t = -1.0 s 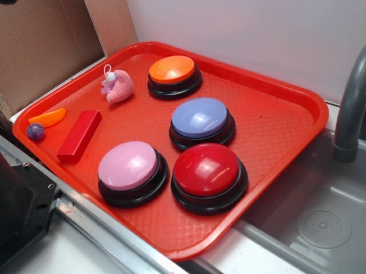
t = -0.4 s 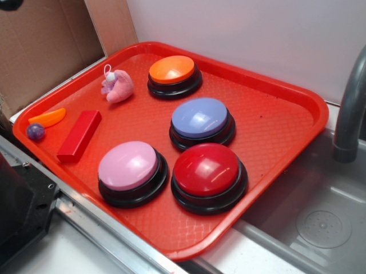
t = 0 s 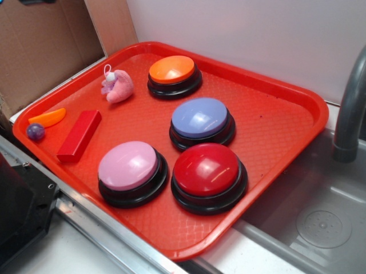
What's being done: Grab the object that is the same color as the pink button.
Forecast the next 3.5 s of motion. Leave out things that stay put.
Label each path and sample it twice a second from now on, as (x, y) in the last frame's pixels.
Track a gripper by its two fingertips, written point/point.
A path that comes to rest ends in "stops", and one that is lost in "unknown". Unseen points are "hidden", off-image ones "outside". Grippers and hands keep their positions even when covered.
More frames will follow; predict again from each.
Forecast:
pink plush toy: (118, 86) (118, 86) (118, 86) (118, 86) (113, 89) (110, 91) (93, 82) (75, 44)
robot's right gripper: (0, 3)/(44, 2) (37, 27)/(86, 15) (64, 54)/(103, 37) (82, 77)/(115, 59) (94, 94)/(127, 78) (101, 97)/(126, 84) (96, 84)/(119, 79) (90, 41)/(116, 46)

